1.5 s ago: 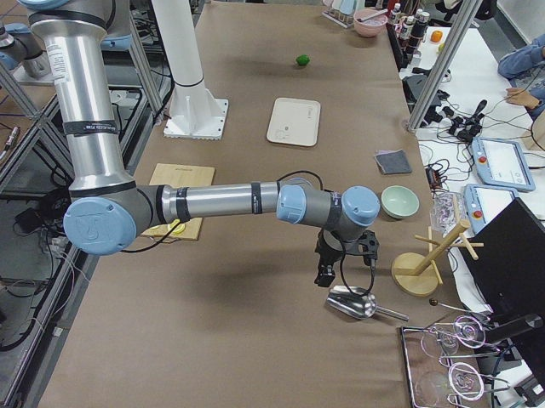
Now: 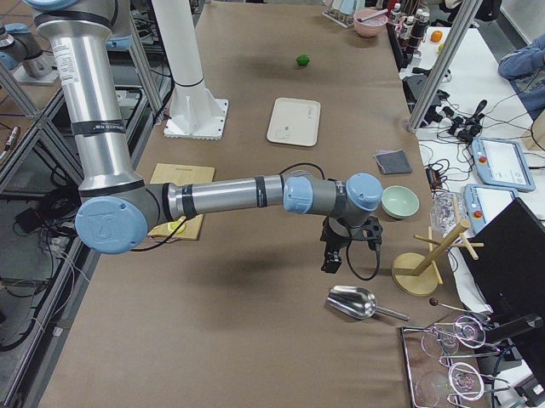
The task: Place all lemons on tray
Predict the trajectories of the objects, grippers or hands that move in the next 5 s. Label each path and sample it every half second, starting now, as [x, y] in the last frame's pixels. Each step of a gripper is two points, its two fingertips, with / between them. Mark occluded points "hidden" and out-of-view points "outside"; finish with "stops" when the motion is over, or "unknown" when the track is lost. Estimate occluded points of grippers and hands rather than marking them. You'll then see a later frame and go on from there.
yellow lemon: hidden hidden [297, 193] [297, 193] [297, 193] [297, 193] [297, 193] [297, 193] [297, 191] [302, 166] [301, 143]
green lemon: [302, 60] [302, 60] [302, 60] [302, 60] [302, 60] [302, 60] [302, 60] [302, 60] [303, 56] [299, 66] [295, 88]
robot's left gripper: outside [312, 11]/[312, 20] [312, 37]/[310, 46] [310, 46]/[308, 55] [308, 51]/[307, 59] [306, 54]/[305, 62] [304, 56]/[303, 64] [300, 60]/[300, 64] [303, 53]/[303, 56] [302, 66]/[301, 68] [293, 92]/[291, 94]
robot's right gripper: [323, 240]/[325, 268] [328, 223]/[330, 248] [324, 205]/[325, 227] [320, 186]/[321, 206] [315, 174]/[316, 193] [310, 176]/[311, 194] [304, 181]/[305, 199] [299, 185]/[300, 202] [299, 183]/[300, 196] [304, 159]/[305, 172] [303, 136]/[306, 149]

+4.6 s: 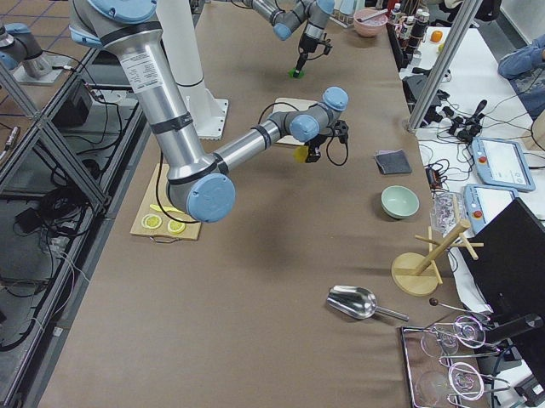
yellow lemon: [304, 154] [300, 138] [298, 134] stops
green lemon: [296, 73] [295, 93] hidden hidden hidden hidden hidden hidden [298, 107] stops
robot's left gripper: [297, 73]/[296, 75] [294, 95]/[291, 98] [299, 100]/[296, 103] [300, 100]/[297, 104] [303, 95]/[299, 100] [319, 73]/[317, 78] [330, 45]/[328, 50] [335, 12]/[331, 22] outside/[318, 0] outside outside
robot's right gripper: [305, 151]/[307, 164] [301, 133]/[305, 145] [297, 125]/[302, 138] [295, 124]/[301, 135] [293, 125]/[298, 137] [294, 123]/[302, 137] [311, 118]/[319, 136] [320, 129]/[327, 148] [321, 161]/[331, 181] [321, 193]/[328, 215] [323, 224]/[326, 249]

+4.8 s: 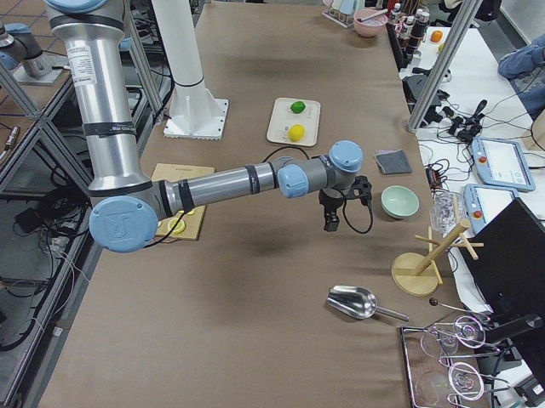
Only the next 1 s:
robot's right gripper: [323, 209]/[327, 233] [324, 233]/[325, 259] [324, 239]/[324, 266]

